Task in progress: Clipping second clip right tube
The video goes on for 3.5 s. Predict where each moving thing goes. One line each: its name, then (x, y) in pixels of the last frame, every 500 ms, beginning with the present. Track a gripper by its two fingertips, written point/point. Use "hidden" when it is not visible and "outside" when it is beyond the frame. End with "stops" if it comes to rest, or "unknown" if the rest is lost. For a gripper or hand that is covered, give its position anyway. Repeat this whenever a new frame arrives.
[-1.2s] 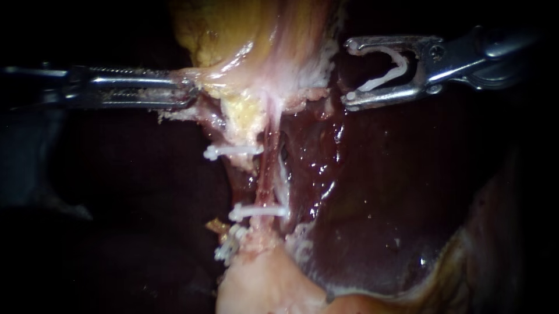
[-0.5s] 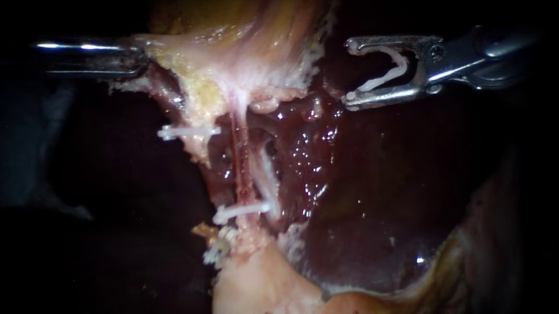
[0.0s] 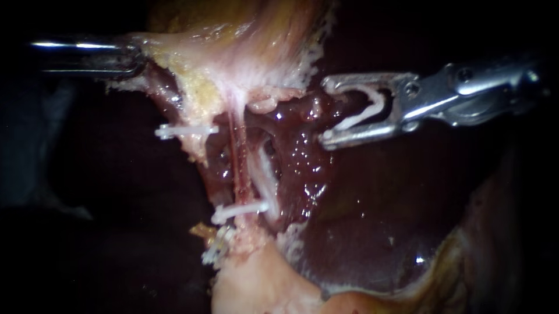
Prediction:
white surgical clip: (360, 106) (302, 167) (258, 192) (237, 210) (229, 224) (225, 228) (224, 220) (224, 212)
right gripper: (324, 83)/(321, 140) (273, 147)/(266, 198) (231, 176)/(224, 221) (206, 195)/(202, 240) (195, 212)/(193, 256) (189, 222)/(189, 254) (189, 219)/(190, 234) (189, 212)/(190, 224)

